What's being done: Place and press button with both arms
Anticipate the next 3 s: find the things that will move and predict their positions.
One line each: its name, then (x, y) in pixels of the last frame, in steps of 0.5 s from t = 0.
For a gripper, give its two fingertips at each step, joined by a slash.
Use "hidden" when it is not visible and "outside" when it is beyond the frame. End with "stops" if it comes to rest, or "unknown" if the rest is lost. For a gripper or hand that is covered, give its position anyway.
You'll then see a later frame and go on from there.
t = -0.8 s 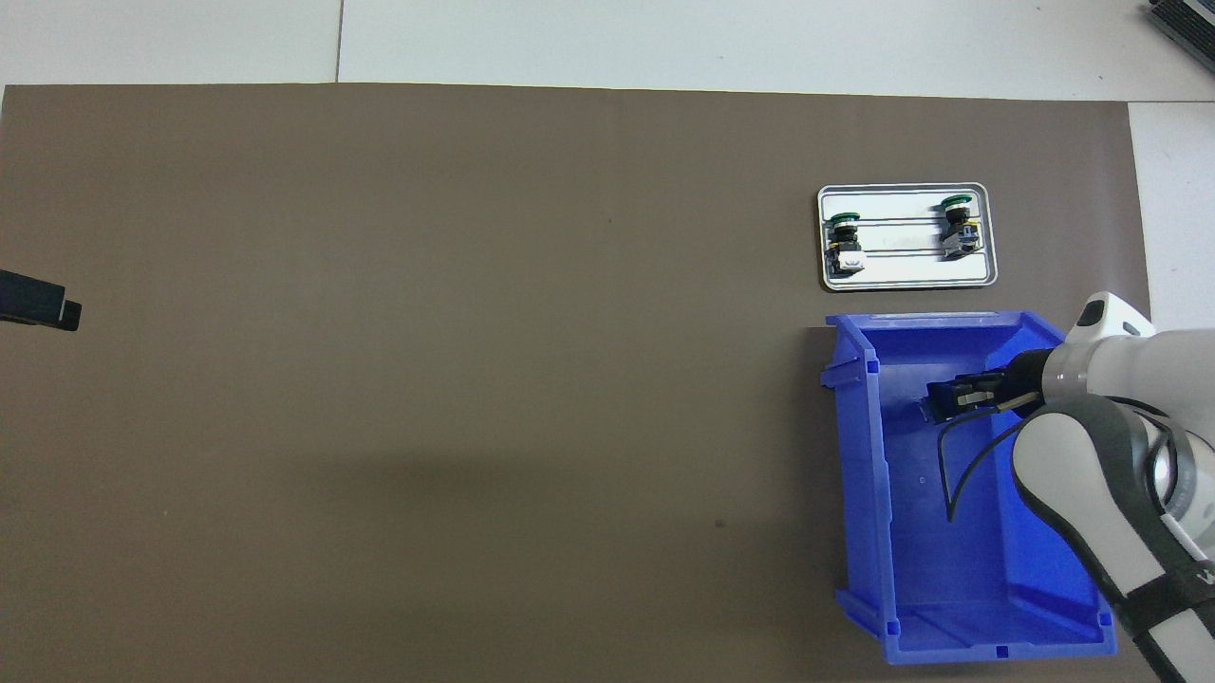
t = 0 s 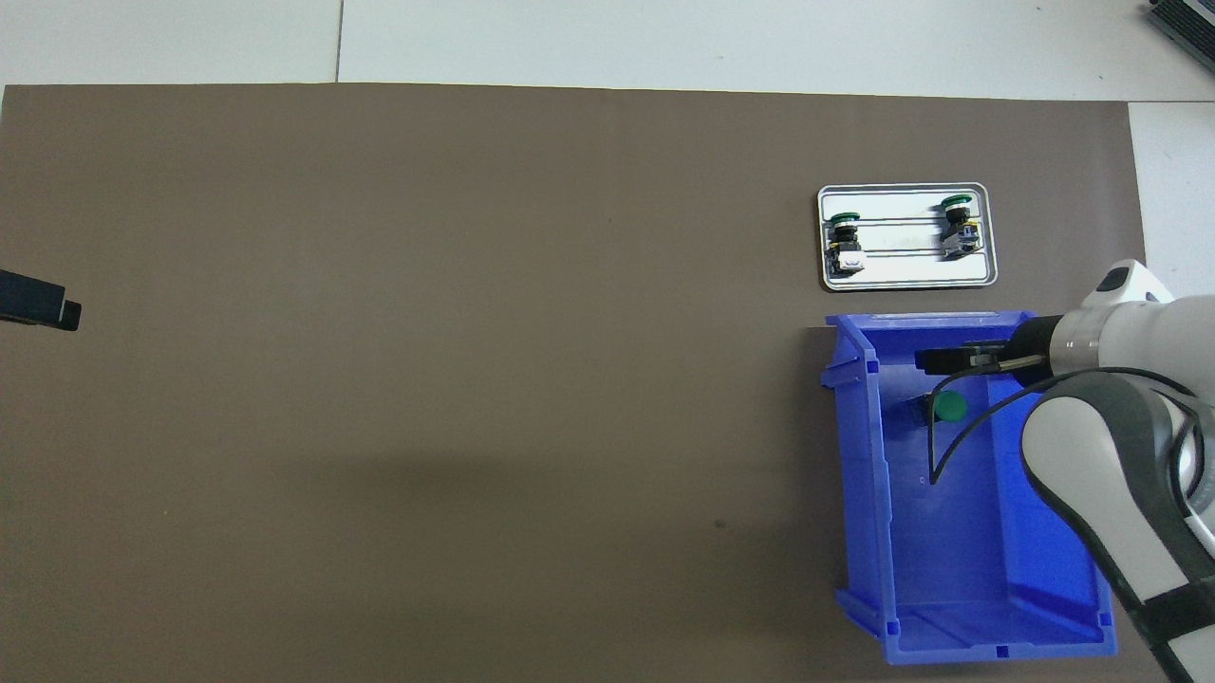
robot's right gripper: (985, 351)/(920, 357) (1051, 295)/(969, 285) outside/(1117, 266) outside/(1126, 279) outside/(1109, 308) (1204, 342)/(1094, 320) (1207, 342)/(1097, 321)

